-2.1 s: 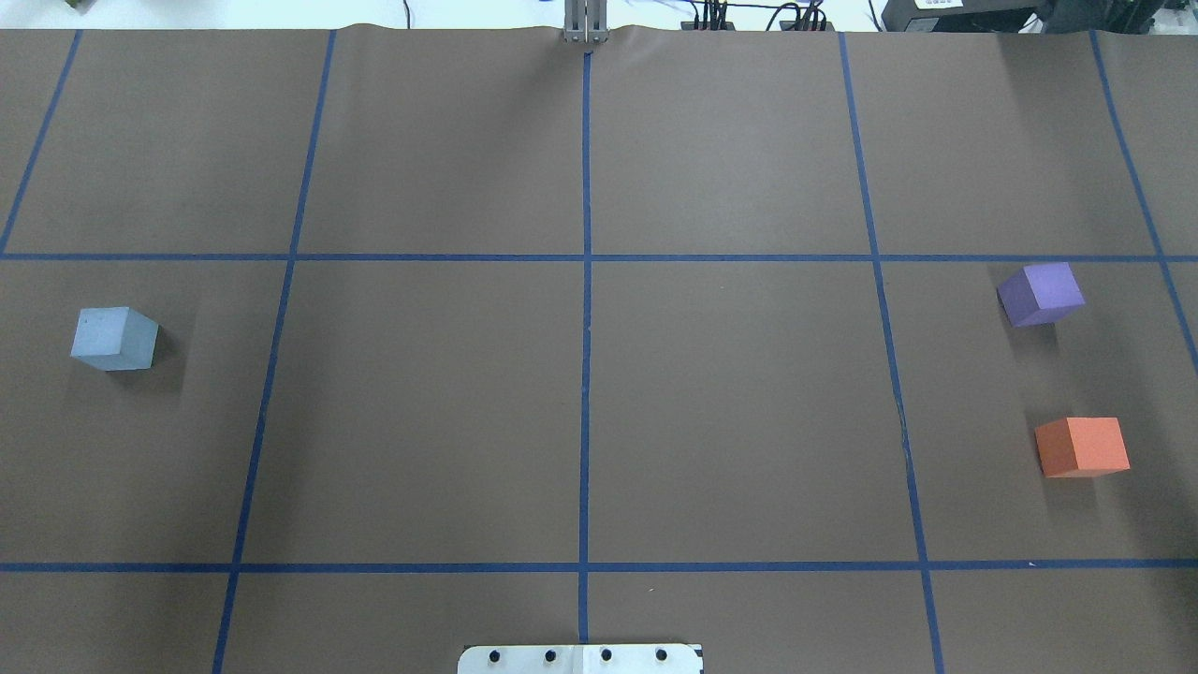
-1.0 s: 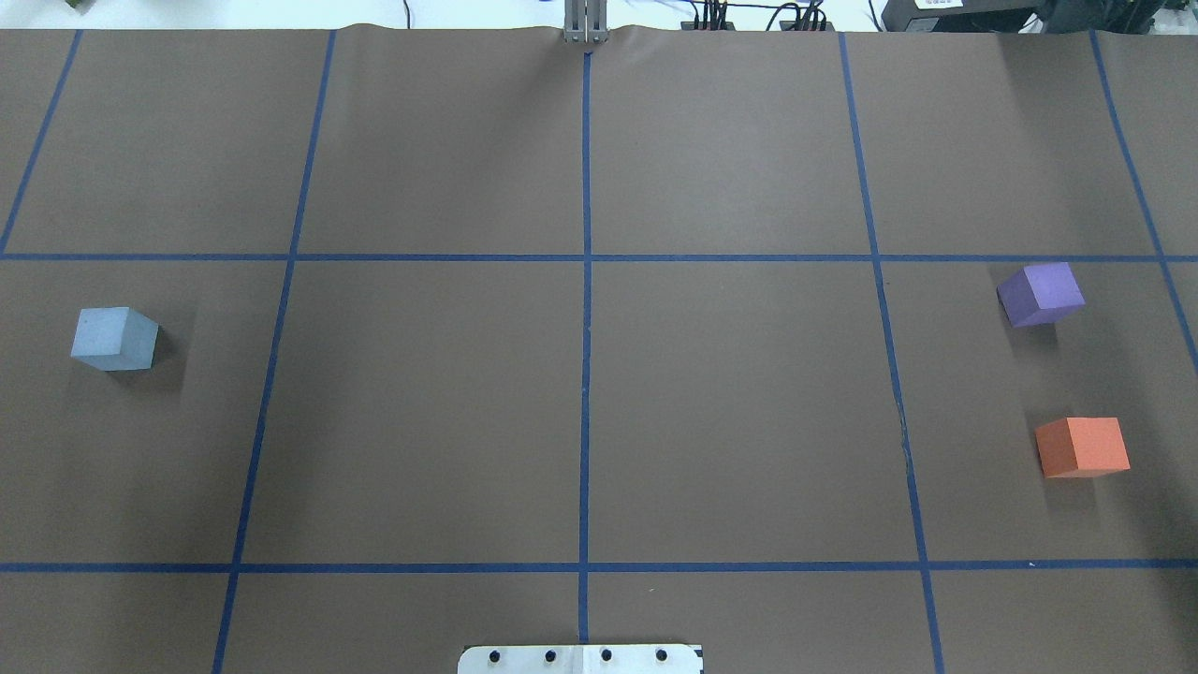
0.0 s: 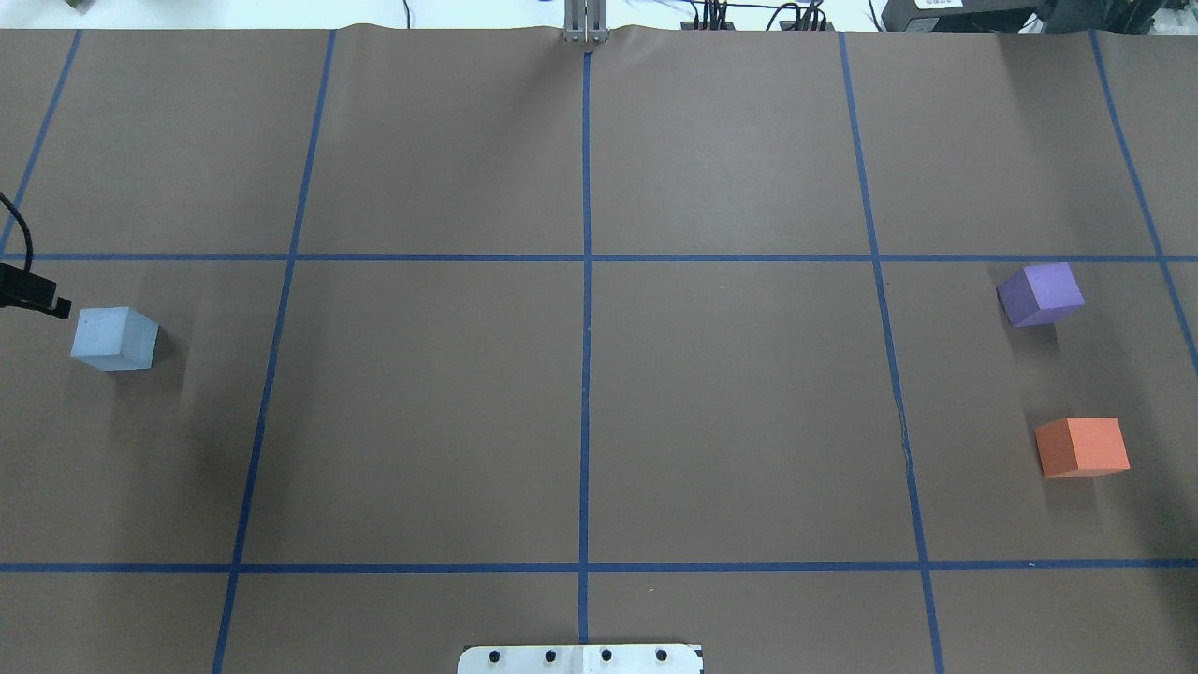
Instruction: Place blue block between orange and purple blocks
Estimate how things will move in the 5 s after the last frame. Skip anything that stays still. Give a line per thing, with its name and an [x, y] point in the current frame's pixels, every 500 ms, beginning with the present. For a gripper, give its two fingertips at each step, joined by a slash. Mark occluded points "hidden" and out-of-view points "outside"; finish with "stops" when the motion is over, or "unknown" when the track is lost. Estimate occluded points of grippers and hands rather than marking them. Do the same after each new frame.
light blue block: [114, 339] [114, 339] [116, 339] [122, 339] [184, 297] [346, 310] [485, 337] [533, 354] [578, 371] stops
robot's left gripper: outside/[64, 309] [67, 343]/[133, 346] [75, 346]/[141, 351] [103, 338]/[153, 342] [166, 299]/[206, 302] [352, 305]/[394, 305] [528, 343]/[569, 341] [562, 366]/[604, 365] [541, 340]/[613, 337] [397, 265]/[478, 271] [85, 213]/[163, 239]
robot's right gripper: outside outside outside outside outside outside outside outside outside outside [1003, 267]/[1069, 265]

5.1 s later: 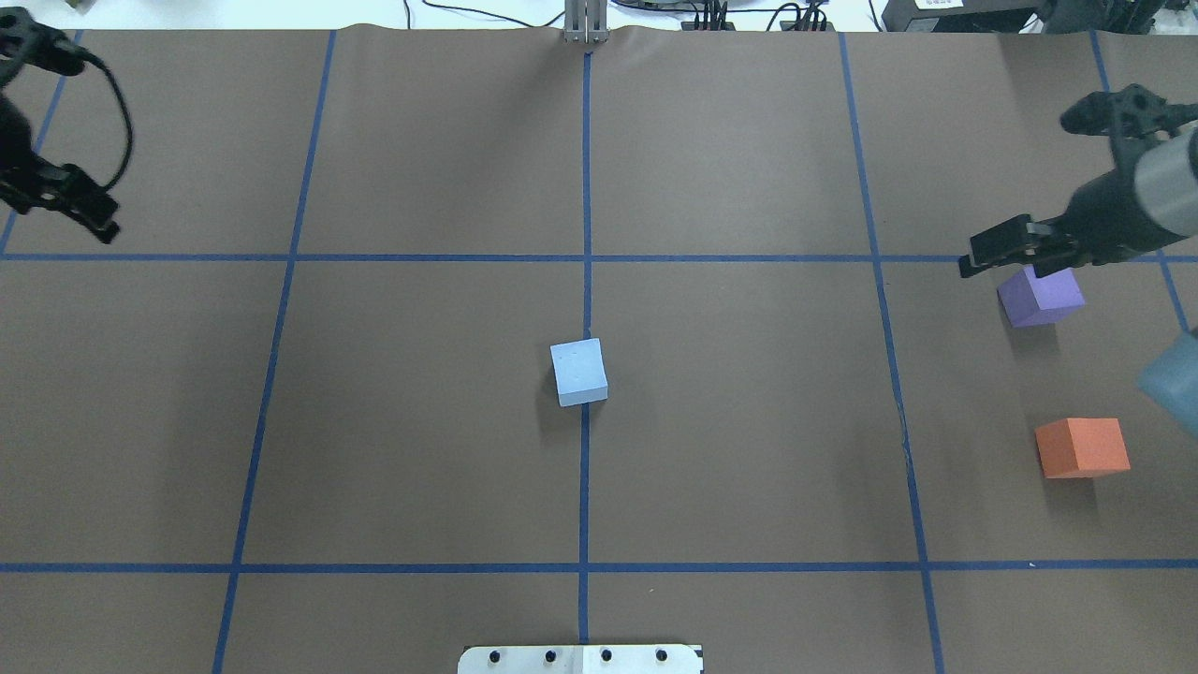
light blue block: [578, 371] [578, 371] [578, 371] [578, 371] [578, 371] [691, 343] [818, 312] [946, 281] [1028, 306] [1086, 335] [1079, 351]
robot's left gripper: [35, 208]/[112, 235] outside outside outside outside outside outside outside outside stops
robot's right gripper: [967, 267]/[1034, 266] [745, 293]/[823, 294] [603, 336]/[681, 334] [538, 357]/[611, 352] [547, 379]/[615, 371] [559, 375]/[603, 369] [666, 312]/[712, 309] [901, 290]/[948, 283] [1037, 319]/[1079, 317] [1055, 345]/[1094, 348] [1040, 370]/[1080, 371]

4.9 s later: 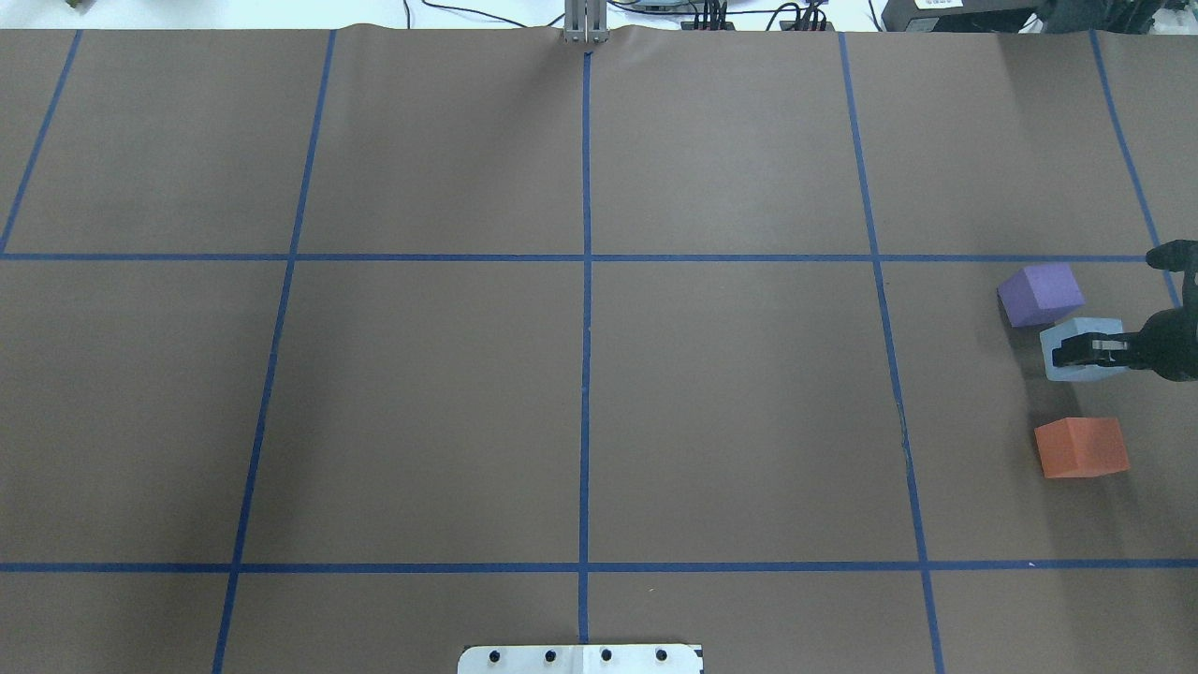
light blue block: [1082, 348] [1061, 369] stops
robot's right gripper: [1042, 368]/[1082, 369] [1031, 372]/[1087, 371] [1085, 345]/[1150, 341] outside outside outside outside outside stops

